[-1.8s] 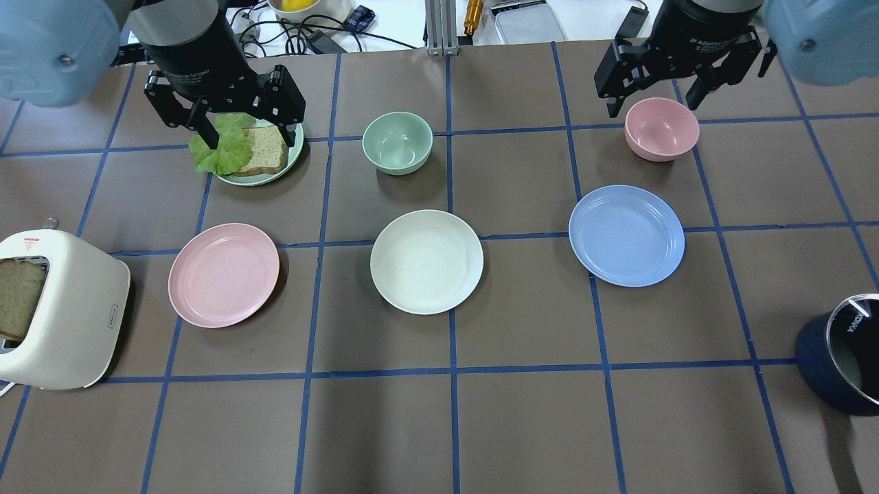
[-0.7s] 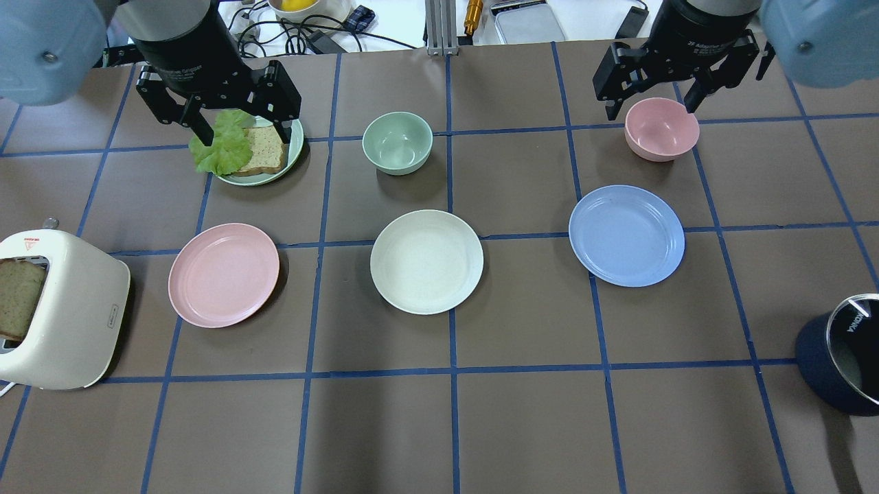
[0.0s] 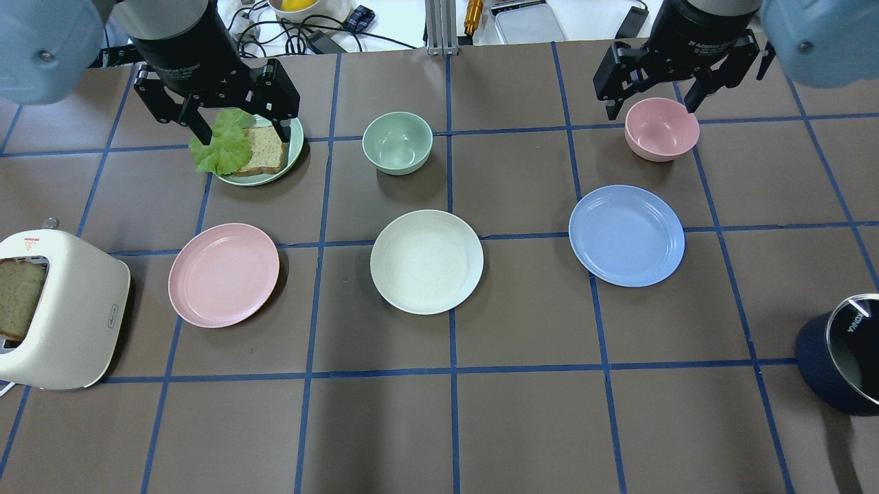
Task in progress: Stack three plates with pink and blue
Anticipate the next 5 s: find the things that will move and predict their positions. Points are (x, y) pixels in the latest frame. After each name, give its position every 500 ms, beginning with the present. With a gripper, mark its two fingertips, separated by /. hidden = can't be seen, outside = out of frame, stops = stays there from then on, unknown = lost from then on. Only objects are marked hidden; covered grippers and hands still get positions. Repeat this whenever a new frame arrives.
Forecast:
pink plate: (224, 274) (224, 274) (224, 274) (224, 274) (224, 274) (224, 274) (224, 274) (224, 274) (224, 274) (227, 271) (243, 255)
robot's left gripper: (212, 139)/(284, 137) (212, 140)/(284, 137) (210, 140)/(282, 137) (212, 142)/(284, 139) (217, 144)/(287, 141) (228, 161)/(295, 159) (250, 195)/(309, 196) (252, 248)/(303, 253) (258, 267)/(299, 272) (274, 271)/(287, 273) (288, 257)/(289, 257)
robot's right gripper: (613, 113)/(685, 107) (613, 113)/(685, 107) (613, 113)/(685, 107) (613, 112)/(685, 106) (614, 113)/(686, 107) (614, 113)/(686, 107) (620, 118)/(691, 113) (642, 142)/(711, 142) (652, 188)/(710, 190) (662, 212)/(710, 218) (657, 222)/(693, 228)

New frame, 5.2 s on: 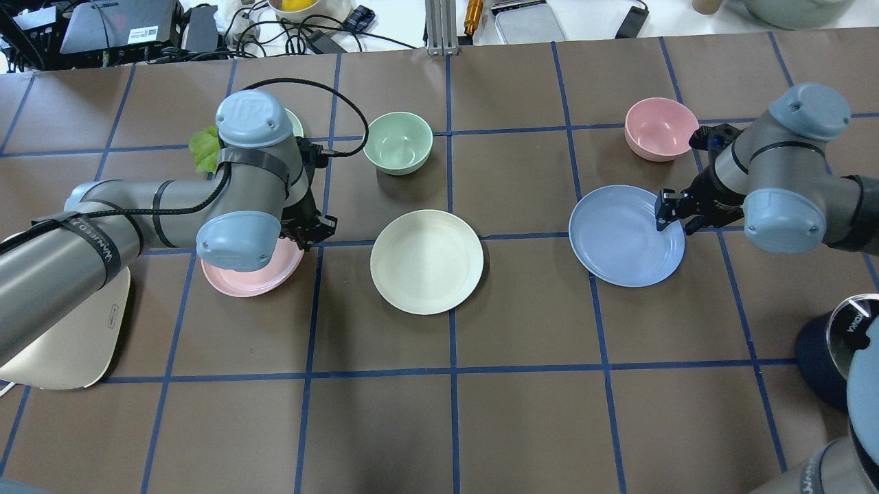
pink plate: (253, 246) (314, 240) (376, 240) (415, 251) (428, 257) stops
blue plate: (626, 235) (626, 231) (631, 221) (642, 199) (650, 184) (640, 175) (575, 168) (504, 197) (453, 220) (438, 234) (432, 246)
robot's left gripper: (309, 242)/(311, 242) (383, 223)/(385, 223) (452, 239)/(454, 239) (467, 246)/(469, 246) (473, 246)/(481, 246) (425, 220)/(475, 224) (352, 184)/(410, 189) (284, 182)/(350, 181) (262, 178)/(330, 174) (257, 172)/(325, 167) (256, 171)/(324, 166)
robot's right gripper: (660, 225)/(686, 229) (674, 231)/(677, 231) (687, 215)/(689, 215) (700, 194)/(703, 194) (709, 179)/(712, 179) (711, 166)/(713, 166) (637, 166)/(639, 166) (542, 191)/(545, 192) (508, 225)/(511, 226) (492, 239)/(495, 239) (484, 246)/(488, 247)

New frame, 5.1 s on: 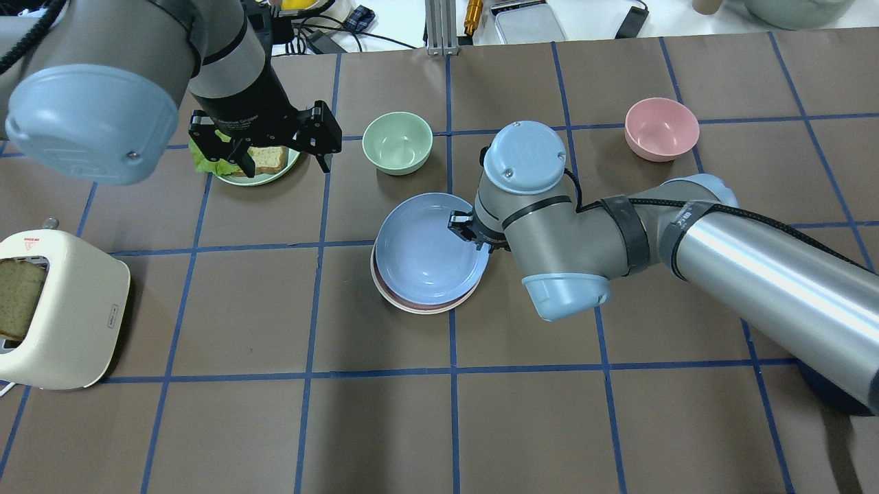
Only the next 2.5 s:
robot's right gripper: (483, 244)/(489, 245) (495, 189)/(536, 197) (580, 112)/(627, 120) (612, 82)/(681, 90) (618, 99)/(690, 98) (621, 97)/(694, 95)

